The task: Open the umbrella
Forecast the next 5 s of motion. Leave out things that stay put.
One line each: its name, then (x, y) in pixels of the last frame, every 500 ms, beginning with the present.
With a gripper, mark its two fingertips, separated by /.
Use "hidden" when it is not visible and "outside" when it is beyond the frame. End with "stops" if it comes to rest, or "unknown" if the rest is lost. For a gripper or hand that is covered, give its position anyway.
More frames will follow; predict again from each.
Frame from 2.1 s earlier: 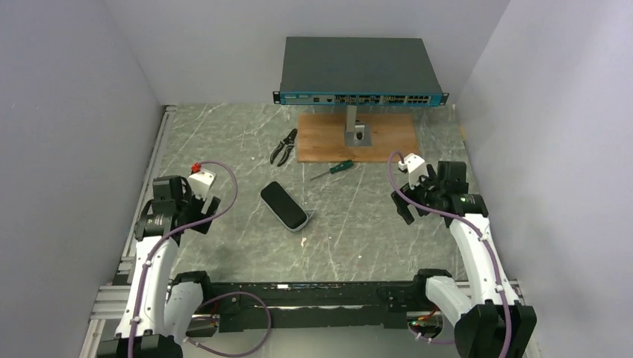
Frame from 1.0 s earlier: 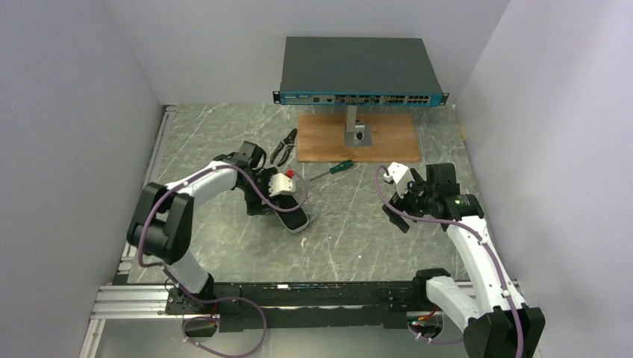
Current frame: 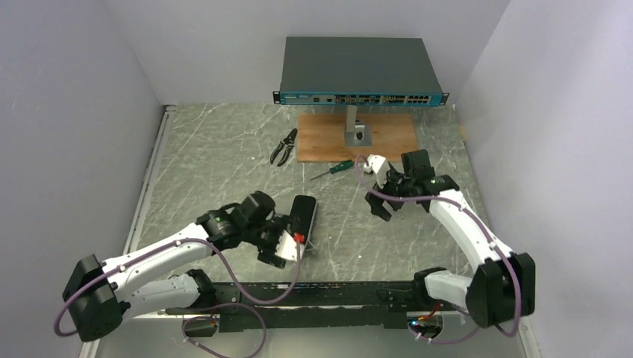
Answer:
black zippered umbrella case: (303, 222) (303, 218) (303, 213) (303, 213) (304, 214) (315, 210) (333, 203) stops
left gripper: (293, 249)/(281, 266) (300, 249)/(282, 266) (278, 227)/(266, 242) (257, 205)/(246, 223) (241, 187)/(234, 214) (251, 199)/(243, 222) (291, 210)/(280, 225) (307, 206)/(300, 218) (309, 206)/(302, 218) (306, 214)/(300, 226) (310, 213)/(304, 225)
right gripper: (368, 197)/(387, 219) (377, 187)/(392, 211) (368, 193)/(387, 214) (336, 201)/(355, 214) (303, 201)/(317, 209) (318, 197)/(331, 207) (340, 192)/(347, 207) stops

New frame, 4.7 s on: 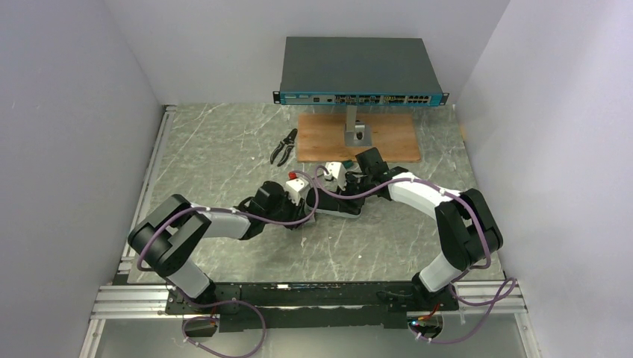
left gripper: (307, 215)/(301, 226) (313, 213)/(307, 224) (314, 212)/(308, 222) (307, 211)/(301, 220) (302, 210)/(296, 219) (299, 210)/(294, 219) (299, 210)/(293, 219) (313, 219)/(306, 228) (325, 226)/(317, 235) (326, 225)/(319, 235) (324, 225)/(313, 238)
right gripper: (343, 193)/(348, 209) (344, 194)/(349, 210) (344, 195)/(349, 211) (343, 195)/(347, 211) (340, 196)/(345, 212) (334, 197)/(344, 212) (342, 195)/(364, 212) (346, 183)/(362, 209) (348, 172)/(360, 207) (344, 178)/(352, 208) (342, 180)/(350, 210)

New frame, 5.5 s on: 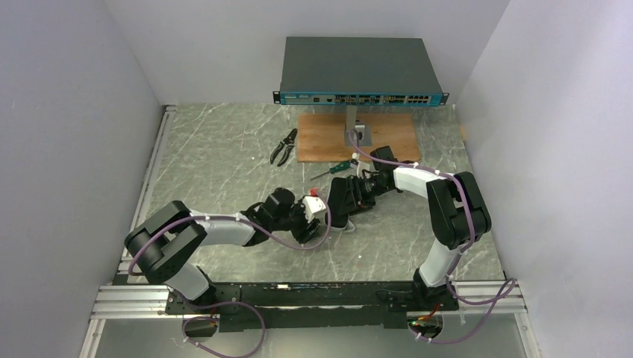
black zippered umbrella case: (341, 204) (340, 204) (340, 204) (337, 207) (331, 211) stops
left gripper: (320, 226)/(307, 242) (326, 229)/(314, 243) (323, 226)/(312, 237) (318, 221)/(308, 231) (312, 211)/(304, 220) (308, 202)/(300, 211) (305, 206)/(298, 216) (305, 211)/(297, 222) stops
right gripper: (341, 182)/(349, 212) (341, 182)/(349, 212) (341, 182)/(349, 212) (338, 184)/(347, 214) (332, 188)/(343, 216) (327, 190)/(339, 216) (335, 190)/(348, 217) (339, 194)/(352, 218) (335, 201)/(347, 219) (334, 201)/(343, 223) (333, 201)/(341, 225)

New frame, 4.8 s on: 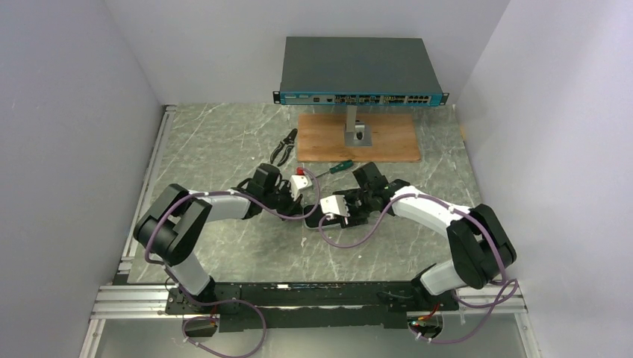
black zippered umbrella case: (330, 216) (335, 216) (340, 216) (345, 213) (345, 211) (340, 210) stops
left gripper: (303, 209)/(296, 217) (306, 217)/(299, 224) (312, 222)/(304, 230) (320, 227)/(307, 237) (325, 232)/(308, 242) (323, 225)/(303, 235) (322, 210)/(304, 220) (319, 204)/(305, 219) (309, 204)/(297, 225) stops
right gripper: (333, 202)/(340, 225) (346, 197)/(359, 221) (355, 188)/(368, 214) (351, 185)/(361, 216) (348, 188)/(357, 218) (346, 188)/(353, 217) (345, 188)/(352, 216) (346, 184)/(351, 213) (336, 176)/(336, 209) (333, 174)/(326, 201) (358, 183)/(351, 198)

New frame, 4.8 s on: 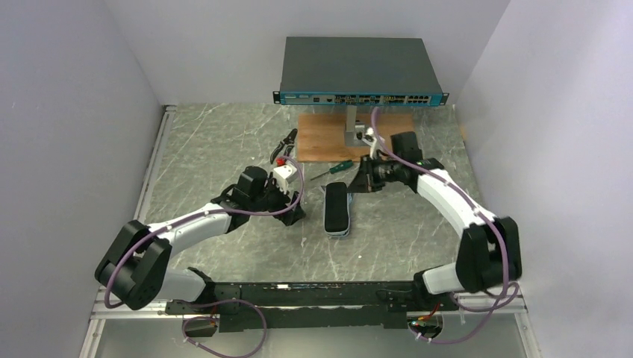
black zippered umbrella case: (337, 209) (337, 209) (335, 209) (330, 211) (326, 208) (322, 206) (314, 201) stops
light blue folding umbrella: hidden hidden hidden hidden hidden (322, 207) (313, 201) (310, 200) (308, 200) stops
left gripper: (303, 203)/(294, 223) (310, 205)/(301, 215) (312, 206)/(302, 216) (312, 206)/(302, 216) (317, 205)/(306, 224) (323, 208)/(312, 227) (310, 202)/(301, 221) (306, 202)/(297, 219) (301, 200)/(293, 217) (292, 195)/(284, 214) (300, 188)/(290, 206)
right gripper: (357, 178)/(350, 191) (359, 195)/(354, 215) (352, 189)/(346, 209) (342, 177)/(339, 205) (335, 173)/(334, 202) (331, 169)/(329, 199) (331, 173)/(330, 204) (328, 172)/(325, 202) (328, 176)/(323, 203) (336, 192)/(330, 209) (336, 189)/(330, 206)

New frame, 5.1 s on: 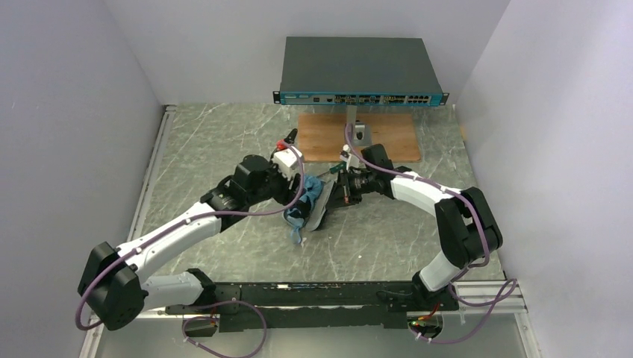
black zippered umbrella case: (315, 203) (315, 205) (322, 207) (335, 209) (371, 201) (407, 191) stops
light blue folding umbrella: (304, 201) (305, 203) (308, 202) (316, 198) (304, 193) (281, 196) (283, 205) (290, 210) (294, 216) (294, 221) (294, 227)
left gripper: (301, 187)/(291, 205) (315, 194)/(297, 209) (319, 195)/(295, 209) (319, 194)/(298, 210) (304, 192)/(284, 207) (282, 196)/(261, 209) (282, 200)/(259, 215) (289, 201)/(265, 220) (294, 207)/(269, 227) (295, 209)/(268, 220) (295, 210)/(264, 206)
right gripper: (336, 189)/(330, 206) (337, 192)/(331, 210) (345, 195)/(340, 213) (362, 195)/(357, 212) (398, 189)/(394, 204) (431, 174)/(427, 195) (414, 168)/(420, 193) (374, 183)/(390, 209) (320, 193)/(337, 237) (300, 204)/(314, 245) (295, 217)/(305, 244)

